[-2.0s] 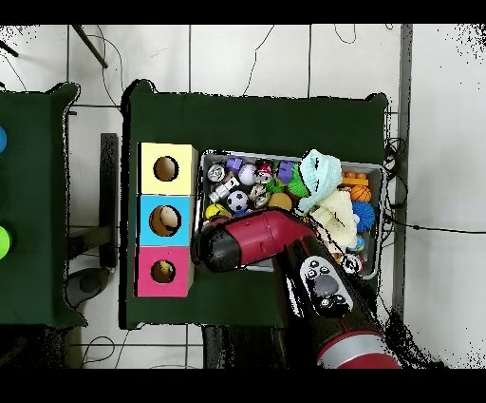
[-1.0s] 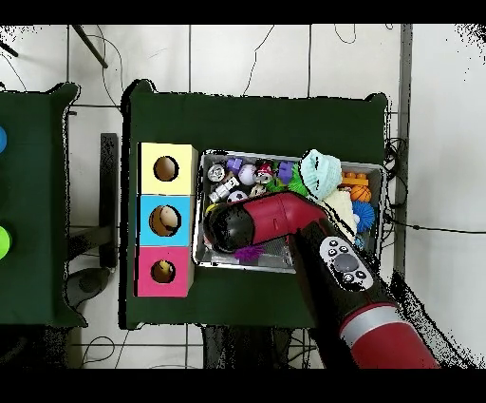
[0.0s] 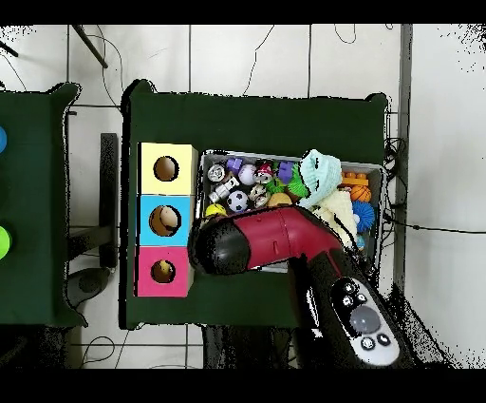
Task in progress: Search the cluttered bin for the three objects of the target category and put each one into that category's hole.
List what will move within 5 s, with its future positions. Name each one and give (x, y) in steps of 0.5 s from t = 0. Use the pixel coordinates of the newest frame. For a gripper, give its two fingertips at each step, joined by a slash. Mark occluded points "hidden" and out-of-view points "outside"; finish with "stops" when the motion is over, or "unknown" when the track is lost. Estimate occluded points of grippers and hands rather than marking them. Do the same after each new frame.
small orange ball: hidden hidden (212, 272) (185, 291) (172, 300) (165, 308) (159, 316) (156, 316) (157, 307) hidden hidden
gripper: (222, 224)/(224, 224) (225, 240)/(226, 240) (212, 271)/(213, 271) (186, 294)/(188, 294) (175, 301)/(176, 301) (170, 309)/(171, 309) (165, 319)/(166, 319) (161, 318)/(162, 318) (162, 308)/(163, 308) (163, 300)/(164, 300) (164, 300)/(165, 300)

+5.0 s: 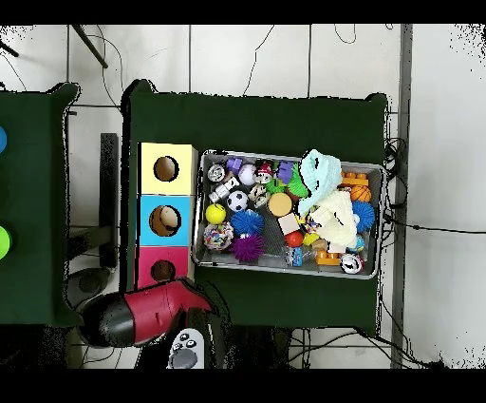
gripper: (164, 300)/(165, 300) (163, 300)/(164, 300) (160, 295)/(162, 295) (156, 283)/(157, 283) (156, 272)/(157, 272) (163, 261)/(164, 261) (167, 262)/(169, 262) (169, 263)/(171, 263) (171, 256)/(173, 257) stops

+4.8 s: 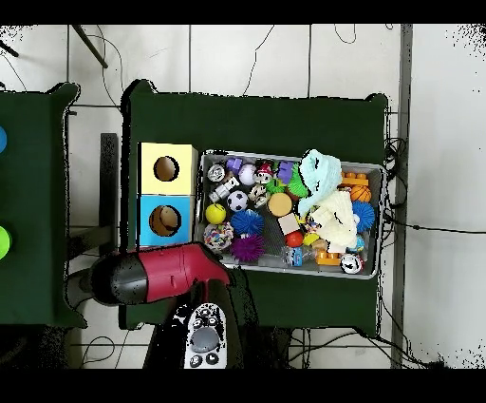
small orange ball: hidden (168, 256) (168, 256) (169, 257) (170, 259) (171, 261) (171, 263) (171, 263) (166, 268) (162, 271) (162, 271)
gripper: (172, 255)/(173, 256) (171, 256)/(172, 256) (171, 256)/(172, 257) (171, 257)/(172, 257) (164, 262)/(180, 263) (164, 262)/(180, 264) (173, 264)/(175, 264) (173, 264)/(175, 264) (168, 271)/(170, 271) stops

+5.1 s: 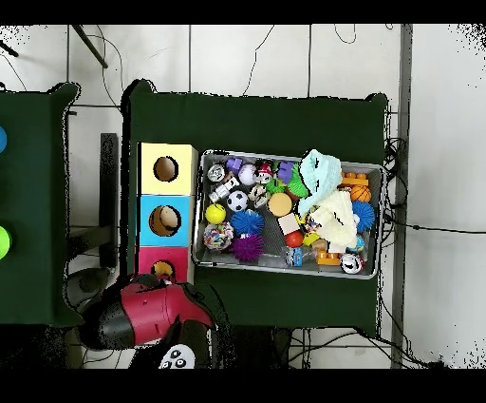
gripper: (165, 272)/(167, 272) (168, 271)/(170, 271) (172, 269)/(174, 269) (172, 269)/(173, 269) (172, 270)/(173, 270) (175, 265)/(176, 266) (174, 265)/(176, 265) (167, 263)/(179, 264) (167, 263)/(179, 264) (173, 264)/(175, 264) (173, 264)/(175, 264)

